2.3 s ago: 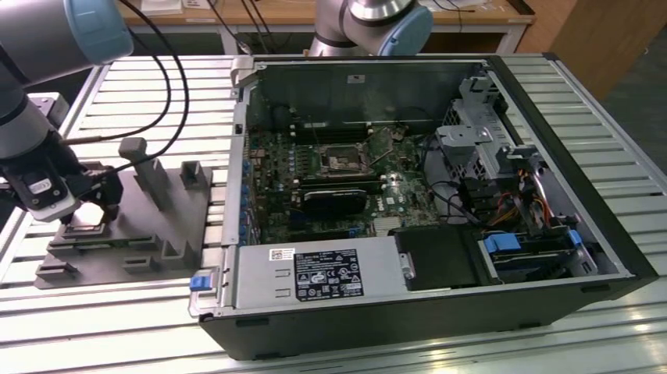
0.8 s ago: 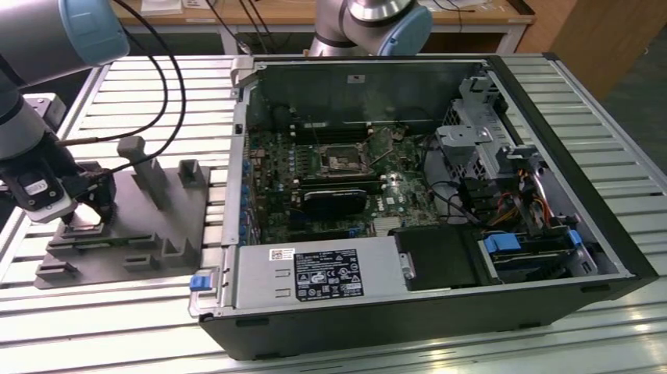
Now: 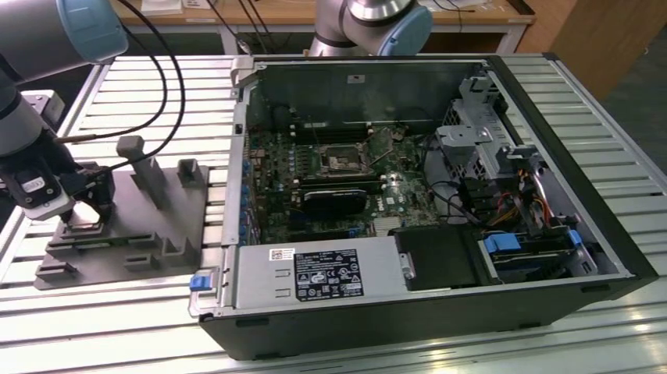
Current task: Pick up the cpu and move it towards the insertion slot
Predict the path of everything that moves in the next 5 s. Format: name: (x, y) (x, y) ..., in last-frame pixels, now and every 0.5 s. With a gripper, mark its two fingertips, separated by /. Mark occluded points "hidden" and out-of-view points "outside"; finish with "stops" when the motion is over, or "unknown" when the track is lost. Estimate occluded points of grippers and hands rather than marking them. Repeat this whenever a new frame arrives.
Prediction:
silver square CPU: (84, 215) (84, 214) (83, 214) (83, 213) (81, 212) (80, 210) (77, 207) (75, 204) (72, 202) (70, 199) (68, 196)
gripper: (106, 215)/(75, 217) (106, 215)/(75, 217) (105, 215)/(74, 216) (105, 214)/(74, 216) (105, 214)/(73, 215) (103, 212)/(71, 213) (101, 209)/(69, 211) (99, 206)/(66, 208) (96, 204)/(63, 205) (94, 202)/(61, 203) (92, 199)/(58, 200)

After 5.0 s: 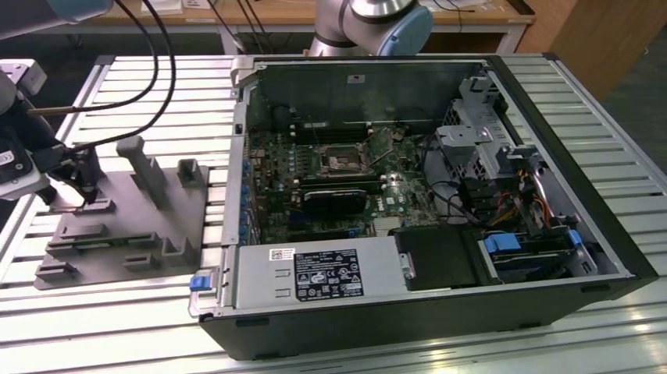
silver square CPU: (68, 196) (65, 193) (62, 190) (59, 186) (56, 183) (53, 180) (49, 177) (46, 173) (44, 170) (40, 166) (36, 162)
gripper: (92, 199)/(58, 200) (89, 195)/(56, 197) (87, 192)/(53, 194) (84, 189)/(50, 191) (82, 186)/(47, 187) (79, 183)/(44, 184) (77, 179)/(41, 181) (74, 176)/(38, 177) (72, 172)/(35, 174) (68, 168)/(31, 170) (65, 164)/(28, 165)

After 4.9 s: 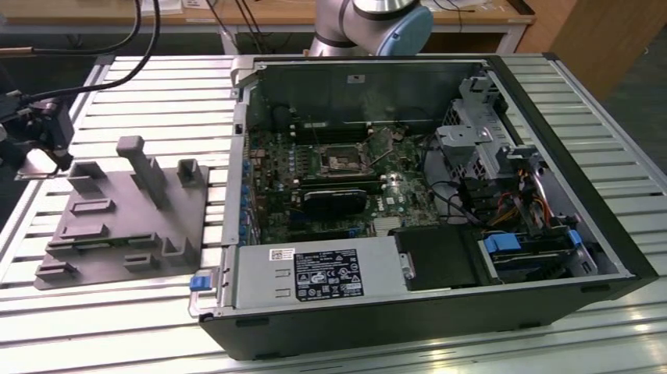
silver square CPU: (36, 163) (32, 158) (28, 154) (24, 150) (20, 144) (15, 138) (12, 134) (8, 130) (5, 126) (3, 123) (2, 120)
gripper: (66, 165)/(28, 166) (63, 161)/(25, 162) (59, 156)/(21, 157) (56, 151)/(16, 152) (51, 146)/(12, 147) (47, 141)/(7, 142) (44, 136)/(3, 137) (41, 133)/outside (39, 130)/outside (36, 126)/outside (34, 123)/outside

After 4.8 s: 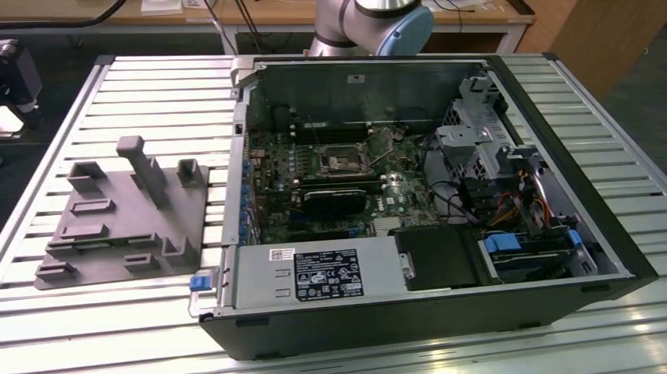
gripper: (35, 124)/outside (32, 120)/outside (28, 116)/outside (25, 112)/outside (21, 107)/outside (13, 99)/outside (9, 93)/outside (4, 87)/outside outside outside outside

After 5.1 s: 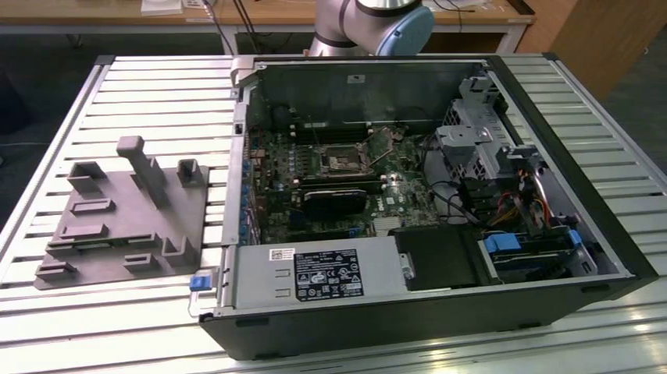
gripper: outside outside outside outside outside outside outside outside outside outside (17, 20)/outside

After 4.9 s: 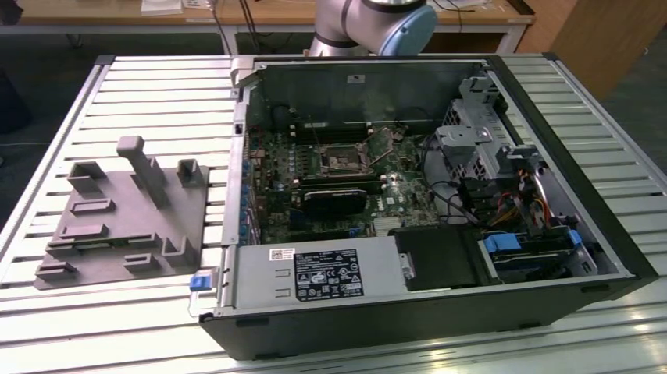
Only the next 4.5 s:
silver square CPU: hidden (5, 12) (15, 12) (31, 12) (47, 12) (61, 12) (74, 12) (87, 12) (100, 12) (112, 12)
gripper: (12, 20)/outside (35, 20)/outside (53, 20)/outside (68, 20)/(16, 20) (83, 20)/(31, 20) (98, 20)/(46, 20) (110, 20)/(59, 20) (122, 20)/(71, 20) (133, 20)/(83, 20) (145, 20)/(95, 20)

